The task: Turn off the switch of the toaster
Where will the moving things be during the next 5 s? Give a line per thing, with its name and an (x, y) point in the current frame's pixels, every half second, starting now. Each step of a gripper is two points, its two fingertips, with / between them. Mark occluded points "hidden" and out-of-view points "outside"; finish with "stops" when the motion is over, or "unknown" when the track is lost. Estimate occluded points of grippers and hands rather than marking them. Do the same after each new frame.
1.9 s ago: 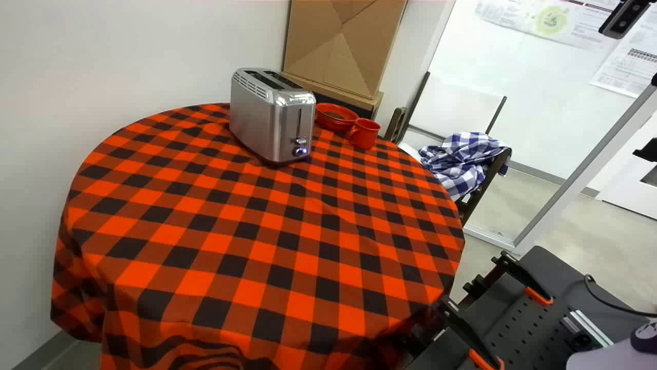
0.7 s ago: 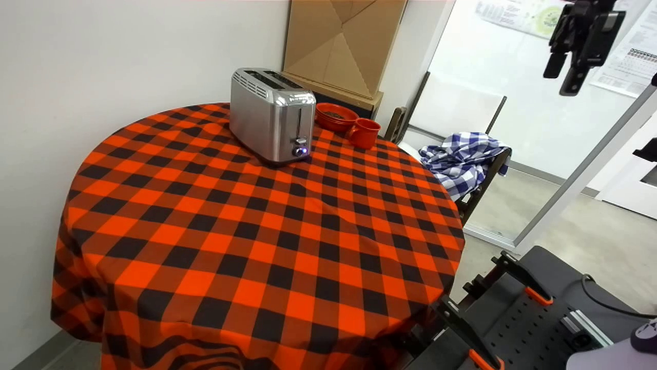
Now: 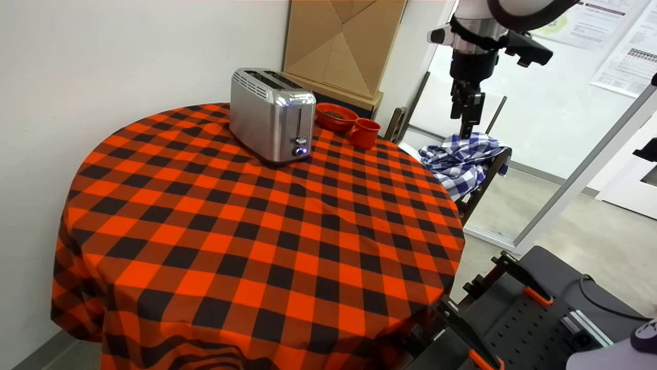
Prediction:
gripper: (456, 117)/(464, 137) (424, 133)/(425, 151) (400, 134)/(395, 153) (376, 128)/(370, 149) (355, 126)/(346, 145) (341, 137)/(329, 153) (338, 136)/(325, 151) (335, 140)/(322, 156) (327, 142)/(314, 158) (324, 139)/(309, 155) (324, 138)/(309, 154)

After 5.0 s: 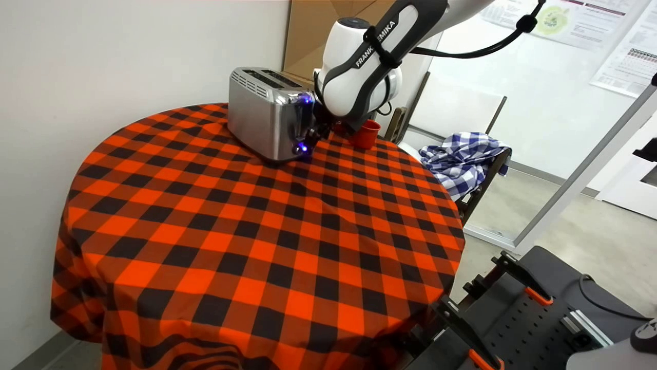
gripper: (324, 138)/(309, 154) (330, 132)/(314, 146) (330, 137)/(319, 151) (339, 142)/(328, 156) (342, 136)/(330, 151) (361, 146)/(345, 161) (353, 158)/(336, 172) (340, 148)/(322, 161) (333, 139)/(315, 151) (327, 137)/(308, 149) (322, 136)/(303, 147)

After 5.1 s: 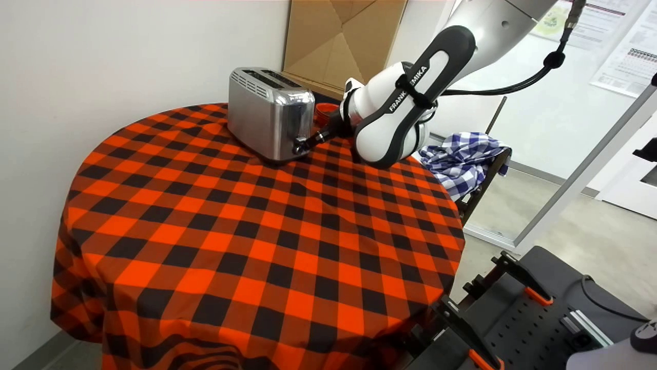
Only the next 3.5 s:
silver toaster lever: (301, 139) (304, 120) stops
gripper: (322, 137)/(303, 148) (324, 142)/(306, 153) (325, 140)/(306, 149) (326, 144)/(308, 152) (335, 148)/(318, 154) (348, 149)/(332, 154) stops

